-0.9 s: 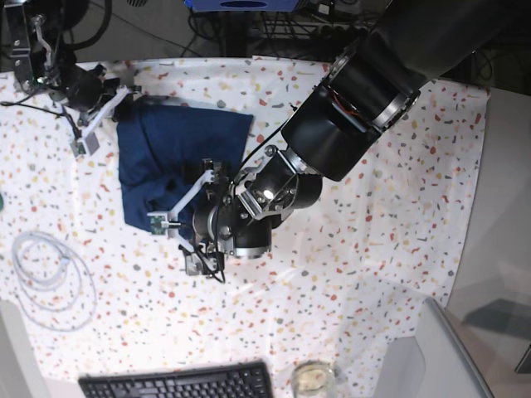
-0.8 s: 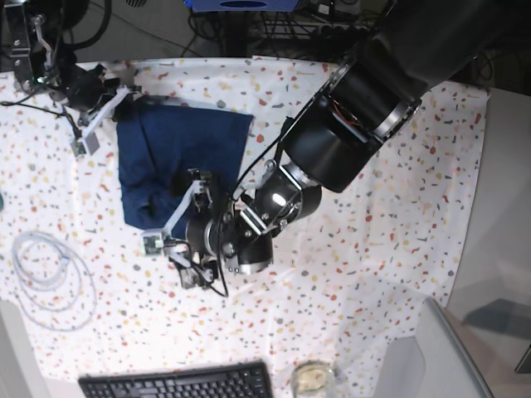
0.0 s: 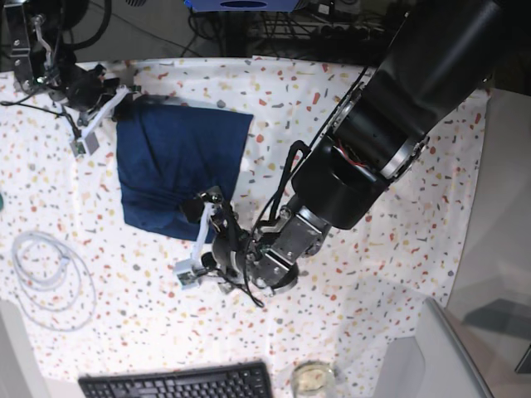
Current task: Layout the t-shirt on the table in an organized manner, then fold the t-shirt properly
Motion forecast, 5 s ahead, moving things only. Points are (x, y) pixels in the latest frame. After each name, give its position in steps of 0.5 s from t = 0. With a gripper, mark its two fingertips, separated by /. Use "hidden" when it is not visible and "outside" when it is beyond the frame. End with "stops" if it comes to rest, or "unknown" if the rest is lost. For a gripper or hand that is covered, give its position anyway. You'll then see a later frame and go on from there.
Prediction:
robot's left gripper: (201, 254)/(181, 208) (192, 259)/(162, 224) (192, 238)/(165, 221) (196, 208)/(169, 190) (202, 198)/(178, 173) (186, 238)/(163, 207) (294, 225)/(294, 225) (387, 152)/(387, 152) (380, 147)/(380, 147) (380, 146)/(380, 146) (377, 136)/(377, 136)
robot's right gripper: (125, 122)/(125, 122) (126, 122)/(125, 122) (123, 122)/(123, 122) (126, 126)/(125, 126) (120, 122)/(119, 122) (112, 126)/(111, 126) (92, 180)/(91, 181) (167, 173)/(167, 173) (163, 211)/(163, 211) (141, 242)/(140, 242) (185, 221)/(185, 221)

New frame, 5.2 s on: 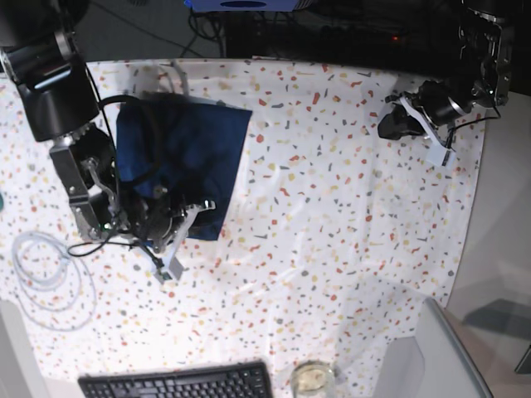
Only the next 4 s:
robot's left gripper: (379, 135)/(379, 135) (375, 130)/(375, 130) (211, 122)/(210, 122) (205, 104)/(204, 104) (273, 78)/(272, 78) (288, 17)/(288, 17) outside outside outside
robot's right gripper: (195, 229)/(194, 229) (138, 253)/(138, 253) (122, 149)/(122, 149) (114, 137)/(113, 137) (78, 130)/(78, 130) (67, 64)/(67, 64) outside outside outside

